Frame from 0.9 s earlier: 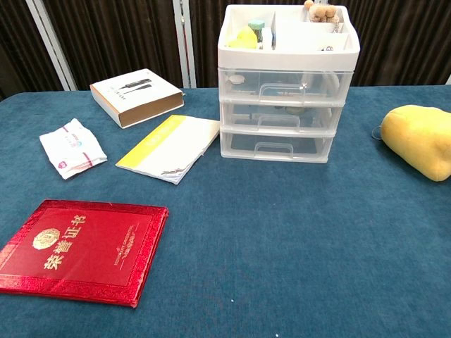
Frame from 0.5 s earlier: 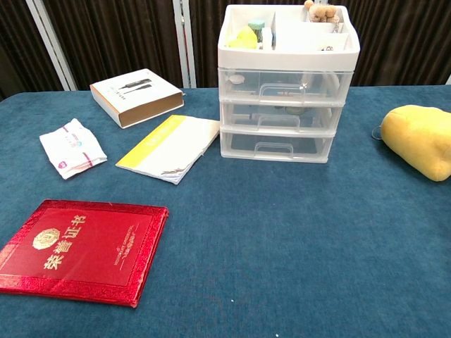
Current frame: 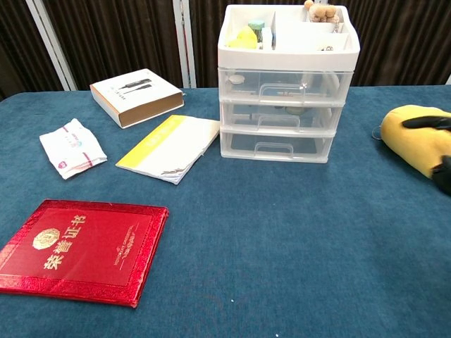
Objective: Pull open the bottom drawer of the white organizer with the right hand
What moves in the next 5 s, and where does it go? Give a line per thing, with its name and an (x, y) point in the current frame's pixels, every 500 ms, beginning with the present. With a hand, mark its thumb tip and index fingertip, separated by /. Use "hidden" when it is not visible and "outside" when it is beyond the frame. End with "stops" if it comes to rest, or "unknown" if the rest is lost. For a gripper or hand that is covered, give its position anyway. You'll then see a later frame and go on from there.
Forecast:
clear bottom drawer: (275, 132) (275, 132) (275, 132) (275, 132) (275, 132) (275, 132) (275, 132) (275, 132) (274, 131) (271, 132) (266, 139)
white organizer: (282, 84) (282, 84) (282, 84) (282, 84) (282, 84) (282, 84) (282, 84) (282, 84) (281, 84) (277, 84) (273, 87)
black right robot hand: (402, 124)/(433, 171) (304, 145)/(316, 168) (279, 155)/(279, 166) (273, 157)/(269, 162) (261, 154)/(268, 150) (250, 149)/(263, 144) (252, 151)/(265, 146) (258, 151)/(270, 147) (259, 149)/(270, 144) (253, 149)/(266, 145) (246, 159)/(262, 155)

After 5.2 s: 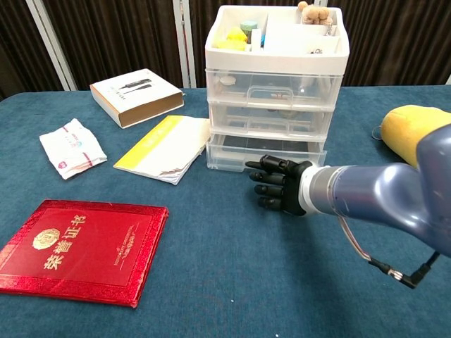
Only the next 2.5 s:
clear bottom drawer: (266, 144) (266, 146) (266, 146) (266, 146) (261, 162) (256, 175)
white and blue marker: hidden hidden hidden hidden (276, 149) (268, 170)
black right robot hand: (246, 164)/(263, 161) (258, 182)/(256, 184) (261, 148)/(267, 168) (288, 146)/(295, 168) (277, 182)/(297, 180) (276, 193)/(299, 197)

